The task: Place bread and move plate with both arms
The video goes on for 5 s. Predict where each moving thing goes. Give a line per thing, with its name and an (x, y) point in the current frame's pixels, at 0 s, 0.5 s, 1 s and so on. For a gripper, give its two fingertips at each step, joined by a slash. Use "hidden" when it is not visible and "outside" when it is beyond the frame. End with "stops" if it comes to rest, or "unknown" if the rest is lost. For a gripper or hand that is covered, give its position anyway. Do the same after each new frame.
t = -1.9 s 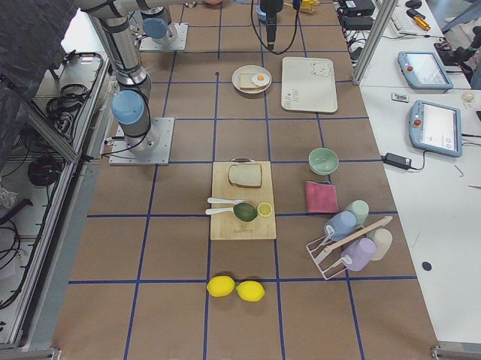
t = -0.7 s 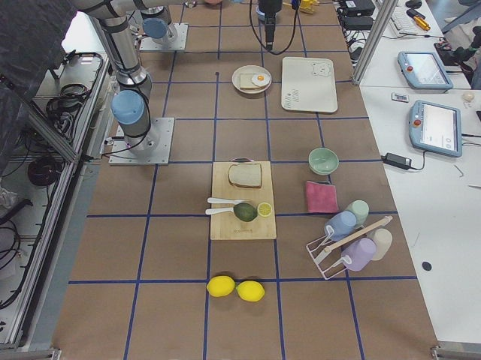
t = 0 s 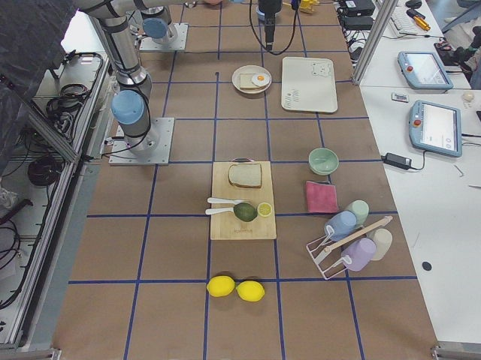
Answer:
robot's right gripper: (269, 36)/(269, 50) (269, 36)/(269, 51) (268, 40)/(268, 54) (268, 43)/(267, 57) (265, 55)/(266, 68) (256, 95)/(255, 107) (249, 145)/(248, 159) (250, 156)/(251, 169) (248, 162)/(249, 171) (246, 163)/(246, 170) (245, 164)/(245, 170)

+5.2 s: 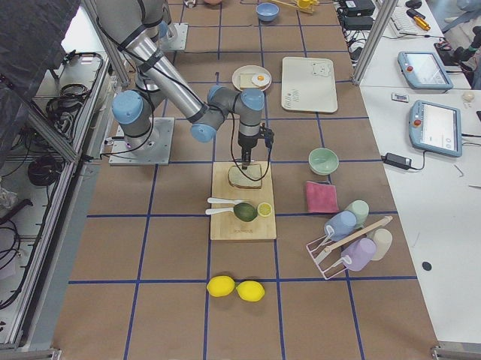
white bread slice with brown crust: (245, 175) (244, 176) (248, 169) (253, 160) (258, 151) (257, 103) (253, 75) (249, 71) (249, 73) (249, 75) (251, 76)
robot's right gripper: (244, 166)/(245, 169) (243, 168)/(243, 169) (245, 167)/(245, 168) (248, 162)/(248, 163) (257, 141)/(257, 141) (259, 91)/(259, 91) (249, 59)/(249, 59) (248, 61)/(247, 61) (247, 64)/(247, 65) (248, 65)/(248, 66) (251, 62)/(251, 66)

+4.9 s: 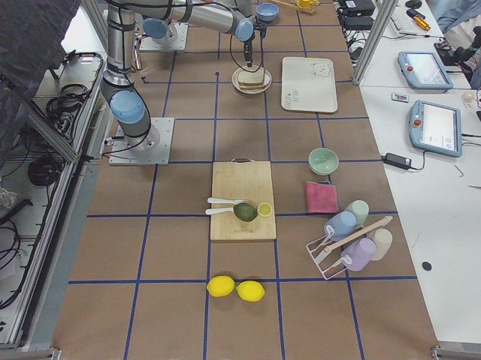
white bread slice with brown crust: (251, 76) (251, 76) (251, 76) (251, 76) (251, 76) (251, 76) (251, 76) (254, 74) (258, 72) (269, 71) (286, 71)
round cream plate: (252, 79) (252, 79) (252, 79) (252, 79) (252, 79) (252, 79) (252, 79) (255, 77) (259, 74) (270, 73) (287, 73)
bread slice under the egg: (251, 81) (251, 81) (251, 81) (251, 81) (251, 81) (251, 81) (251, 81) (254, 79) (258, 76) (269, 75) (286, 75)
robot's left gripper: outside outside outside/(254, 9) (254, 28)/(256, 37) (256, 47)/(258, 57) (255, 57)/(256, 66) (254, 66)/(254, 70) (254, 69)/(254, 70) (257, 62)/(258, 62) (264, 52)/(265, 53) (283, 51)/(283, 51)
robot's right gripper: (250, 63)/(250, 66) (259, 57)/(258, 67) (266, 50)/(267, 63) (274, 45)/(276, 59) (275, 39)/(278, 52) stops

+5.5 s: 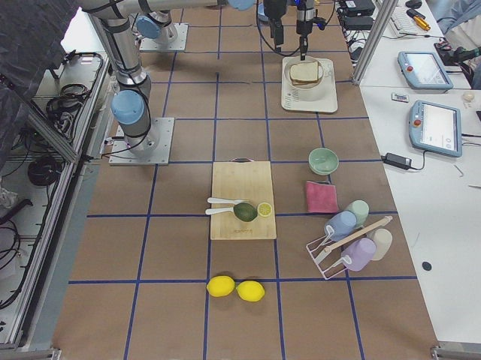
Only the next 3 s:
white bread slice with brown crust: (304, 72) (306, 75) (308, 79) stops
round cream plate: (304, 73) (305, 76) (307, 79) stops
bread slice under the egg: (304, 76) (305, 79) (307, 82) stops
robot's left gripper: (303, 58)/(303, 58) (308, 62)/(308, 63) (307, 49)/(310, 53) (293, 15)/(297, 22) outside outside outside

